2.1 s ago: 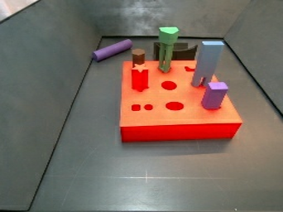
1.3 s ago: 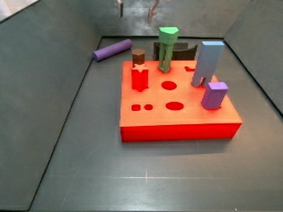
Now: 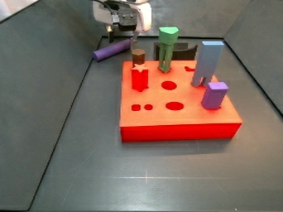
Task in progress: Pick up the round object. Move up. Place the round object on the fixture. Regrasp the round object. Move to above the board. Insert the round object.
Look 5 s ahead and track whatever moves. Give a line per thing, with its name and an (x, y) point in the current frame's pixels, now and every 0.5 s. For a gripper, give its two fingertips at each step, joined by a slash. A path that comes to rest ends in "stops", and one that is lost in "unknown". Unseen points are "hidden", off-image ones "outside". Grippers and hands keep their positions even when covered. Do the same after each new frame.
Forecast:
purple cylinder: (112, 50) (112, 50) (113, 50) (113, 50) (114, 48) (114, 43) (114, 35) (113, 23) (112, 10) (111, 2) (130, 9)
gripper: (132, 49)/(113, 44) (132, 52)/(114, 46) (131, 54)/(114, 47) (127, 52)/(119, 49) (128, 51)/(120, 48) (128, 46)/(120, 43) (128, 36)/(120, 34) (129, 26)/(120, 25) (128, 13)/(119, 12) outside (142, 8)/(130, 8)

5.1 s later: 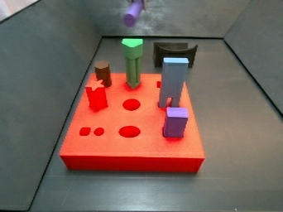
purple cylinder: (135, 11) (152, 15) (169, 14) (176, 4) (177, 0) (176, 13) (176, 29) (176, 42) (175, 45) stops
gripper: (146, 10)/(134, 10) (161, 16)/(149, 17) (175, 13)/(163, 14) (184, 3)/(171, 4) (183, 3)/(170, 3) (181, 17)/(169, 16) (179, 37)/(168, 37) (179, 52)/(169, 52) (188, 47)/(163, 46) (192, 28)/(166, 27) (200, 12)/(170, 10)

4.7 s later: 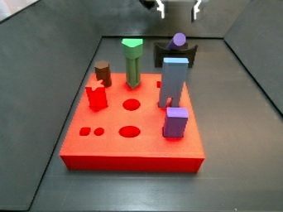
gripper: (194, 21)/(166, 20) (204, 2)/outside outside outside outside outside outside outside (198, 14)/(168, 14) (194, 37)/(166, 38) (185, 46)/(172, 47)

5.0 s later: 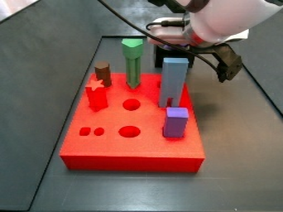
purple cylinder: (175, 45) (177, 25) (177, 4) hidden hidden hidden (135, 0) (137, 7) (138, 21) (137, 43) (135, 53)
gripper: (185, 46)/(172, 47) (186, 26)/(174, 26) (190, 0)/(176, 0) outside outside outside outside outside outside (152, 32)/(128, 29) (150, 44)/(127, 40)

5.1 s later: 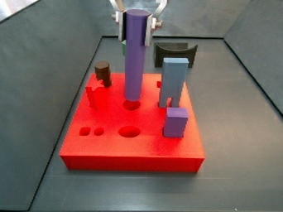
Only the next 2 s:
purple cylinder: (135, 55) (132, 65) (128, 67) (129, 68) (131, 80)
gripper: (149, 45)/(127, 41) (145, 56)/(123, 53) (139, 57)/(118, 54) (140, 57)/(119, 55) (143, 74)/(123, 71)

